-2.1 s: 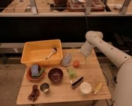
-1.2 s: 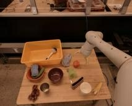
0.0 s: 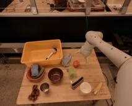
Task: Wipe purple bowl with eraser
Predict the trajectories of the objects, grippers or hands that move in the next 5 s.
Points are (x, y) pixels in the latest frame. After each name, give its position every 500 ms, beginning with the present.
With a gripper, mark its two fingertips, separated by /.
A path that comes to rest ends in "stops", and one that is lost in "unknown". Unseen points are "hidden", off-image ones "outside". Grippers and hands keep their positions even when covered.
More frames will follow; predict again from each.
white paper cup: (86, 88) (86, 88) (86, 88) (86, 88) (86, 88) (85, 88) (84, 88) (83, 88) (84, 89) (83, 88) (83, 88)
robot's right gripper: (85, 64)/(75, 55) (85, 64)/(75, 55) (84, 70)/(73, 61) (84, 77)/(73, 67) (84, 80)/(72, 69) (80, 84)/(73, 77) (79, 85)/(72, 78) (80, 84)/(73, 77) (85, 82)/(78, 75) (84, 79)/(75, 69) (81, 74)/(72, 65)

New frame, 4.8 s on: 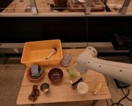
black and tan eraser: (77, 83) (77, 83) (77, 83) (77, 83) (77, 83) (77, 83) (77, 83) (77, 83) (77, 82) (75, 79) (67, 73)
robot's right gripper: (82, 76)/(73, 66) (83, 72)/(73, 64) (85, 73)/(74, 67) (88, 78)/(77, 71) (86, 82)/(76, 75) (83, 82)/(76, 78) (81, 82)/(75, 79) (78, 79)/(77, 79) (78, 77)/(77, 77) (77, 74)/(76, 73) (68, 68)/(67, 68)

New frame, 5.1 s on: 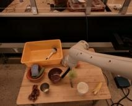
black and tan eraser: (65, 72) (64, 70) (63, 67) (63, 65) (62, 65) (60, 66) (58, 69) (57, 71) (56, 71) (56, 71) (57, 71)
robot's right gripper: (67, 66)/(66, 66) (66, 59)/(65, 59) (65, 60)/(65, 59) (65, 60)/(64, 59) (65, 60)/(64, 59) (61, 61)/(60, 60) (60, 64)/(59, 63) (59, 66)/(58, 65) (58, 66)/(57, 66) (56, 65)/(56, 64) (55, 65)/(55, 65)

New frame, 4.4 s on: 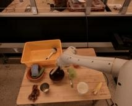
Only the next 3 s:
black and tan eraser: (55, 71) (57, 71) (58, 72) (59, 72) (60, 70) (57, 68) (54, 69)
robot's right gripper: (57, 65)/(57, 65) (55, 65)/(55, 65) (57, 66)/(57, 66) (60, 67)/(60, 67) (63, 65)/(62, 65) (59, 63)/(58, 62) (56, 63)/(55, 62)

